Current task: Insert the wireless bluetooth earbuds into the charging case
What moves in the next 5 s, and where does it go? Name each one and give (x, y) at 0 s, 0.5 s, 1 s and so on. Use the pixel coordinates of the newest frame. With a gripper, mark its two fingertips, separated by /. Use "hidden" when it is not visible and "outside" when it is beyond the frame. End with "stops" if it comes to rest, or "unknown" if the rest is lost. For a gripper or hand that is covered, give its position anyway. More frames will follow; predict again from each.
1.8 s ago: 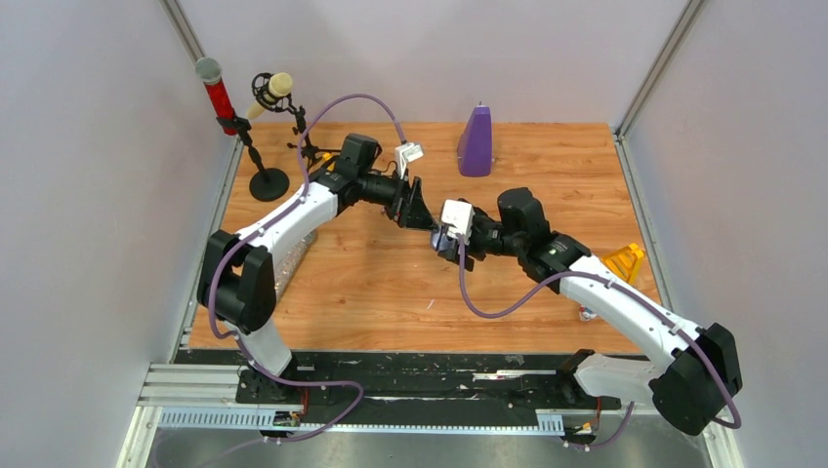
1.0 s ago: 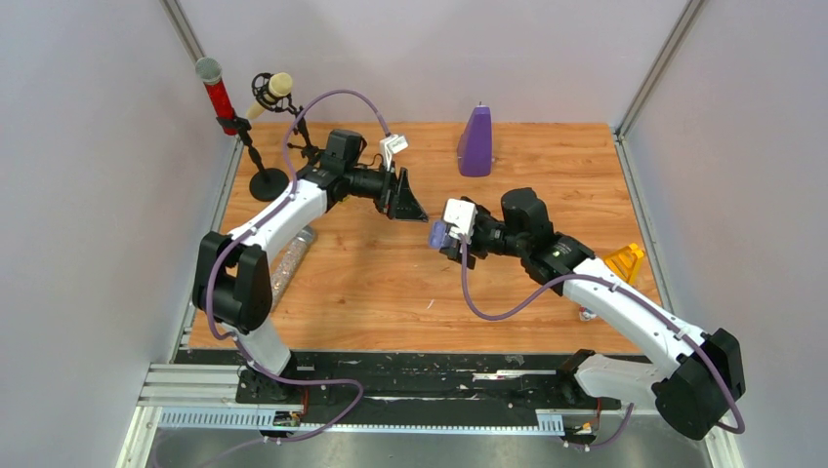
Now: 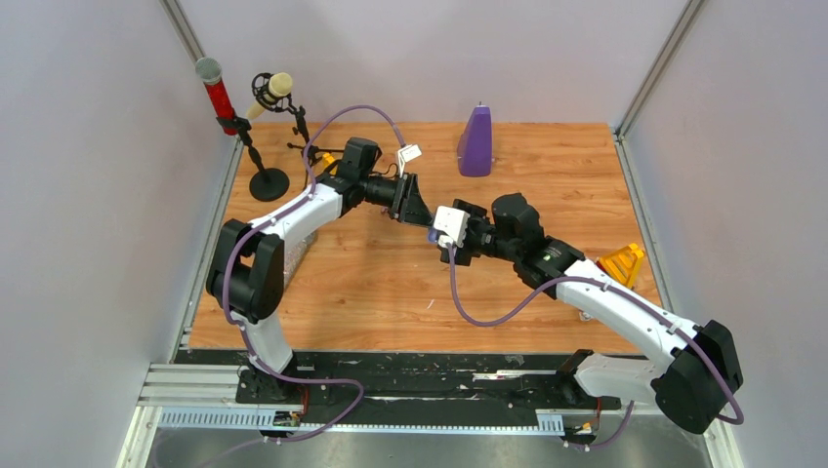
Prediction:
lavender charging case: (437, 235) (436, 235) (435, 237) (435, 237) (433, 237) (432, 237) (432, 237) (432, 237) (429, 234) (425, 232) (421, 229)

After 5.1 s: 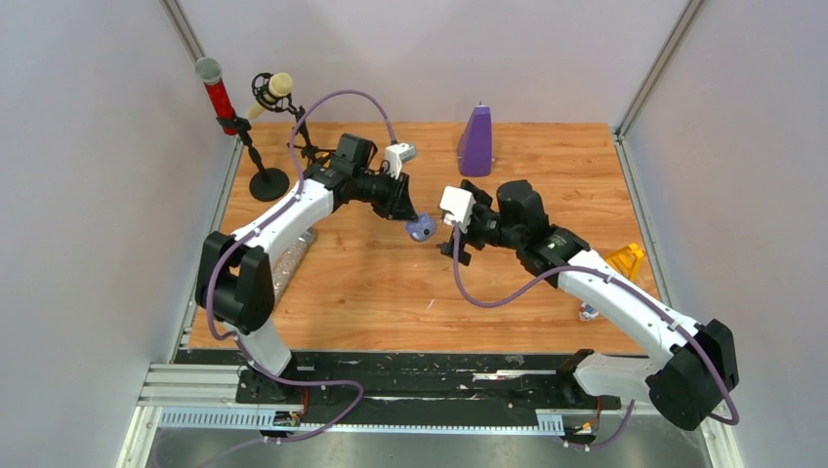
lavender charging case: (420, 229) (400, 241) (384, 248) hidden hidden hidden hidden hidden hidden hidden hidden
robot's left gripper: (415, 217)/(418, 219) (387, 203)/(390, 207) (382, 231)/(384, 236) (395, 241)/(397, 246) (399, 246)/(401, 251) stops
robot's right gripper: (438, 245)/(452, 204) (447, 210)/(468, 184) (447, 203)/(468, 193) (453, 202)/(472, 195) (458, 203)/(476, 196) (448, 214)/(467, 205) (450, 215)/(470, 204) (461, 219)/(482, 206) (462, 215)/(480, 202) (438, 213)/(453, 202) (436, 221)/(451, 212)

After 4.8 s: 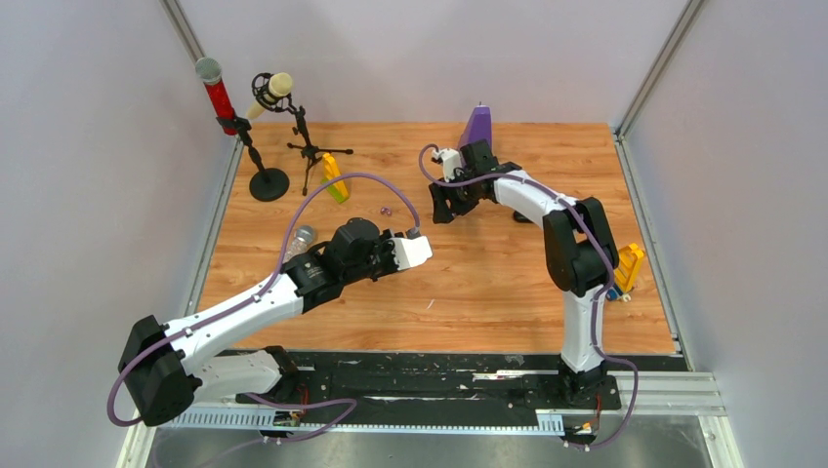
robot's right gripper: (436, 221)/(450, 211) (436, 223)/(451, 215) (439, 222)/(454, 213) (442, 223)/(455, 214) (438, 222)/(449, 212) (438, 219)/(449, 209) (442, 218)/(452, 209) (445, 219)/(454, 210) (446, 214)/(454, 202) (463, 216)/(464, 205) (461, 221)/(459, 209)

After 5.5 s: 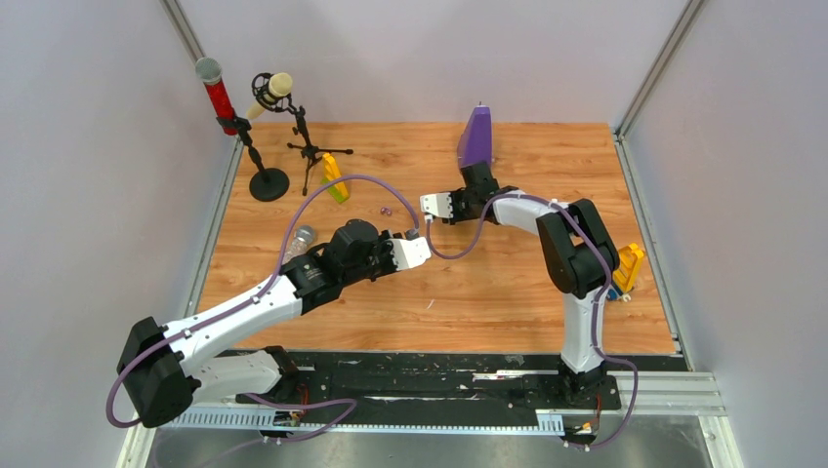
robot's right gripper: (460, 211)/(459, 202) (455, 210)/(455, 200) (449, 210)/(449, 200) (447, 208)/(448, 198) (444, 205)/(444, 196) (444, 201)/(444, 195) (444, 206)/(445, 202) (449, 204)/(450, 201) (448, 199)/(452, 190) (448, 189)/(455, 178) (451, 191)/(457, 182)

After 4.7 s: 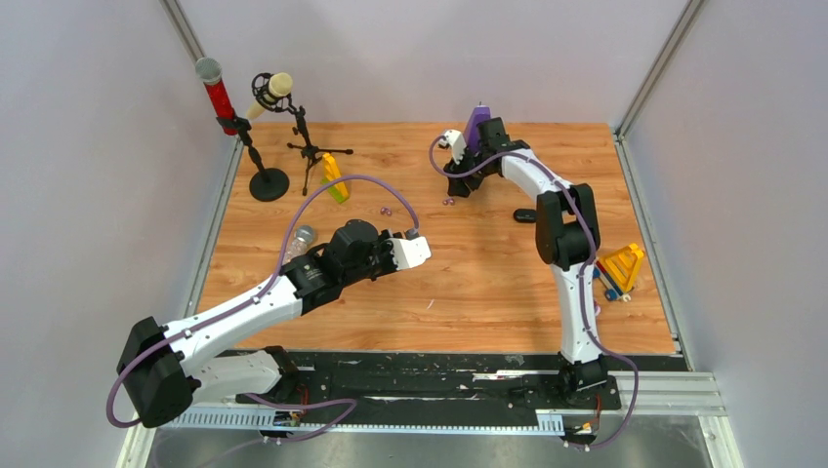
robot's right gripper: (450, 194)/(457, 184) (451, 193)/(457, 184) (451, 199)/(456, 192) (451, 204)/(455, 197) (453, 203)/(459, 198) (460, 214)/(466, 215) (452, 209)/(456, 210) stops

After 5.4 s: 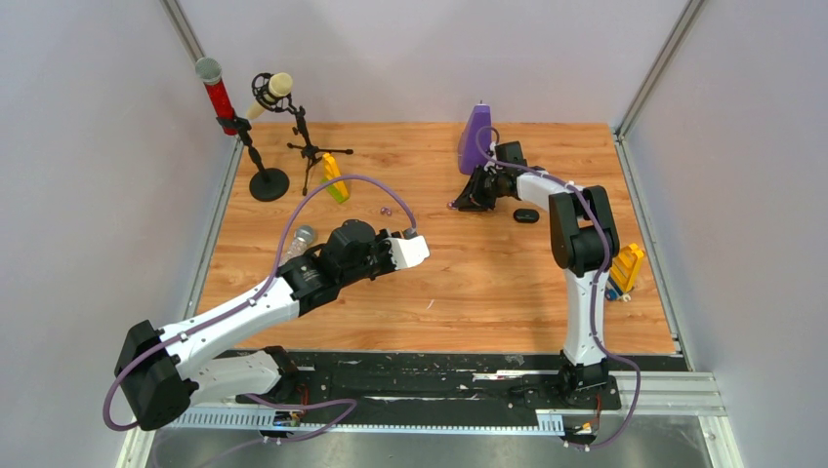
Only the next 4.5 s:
robot's right gripper: (456, 204)/(461, 207) (454, 204)/(457, 206) (456, 202)/(459, 205) (461, 193)/(465, 195) (446, 172)/(449, 173) (458, 213)/(462, 215) (456, 206)/(459, 209) (454, 211)/(458, 214) (455, 207)/(459, 210) (461, 202)/(465, 205)

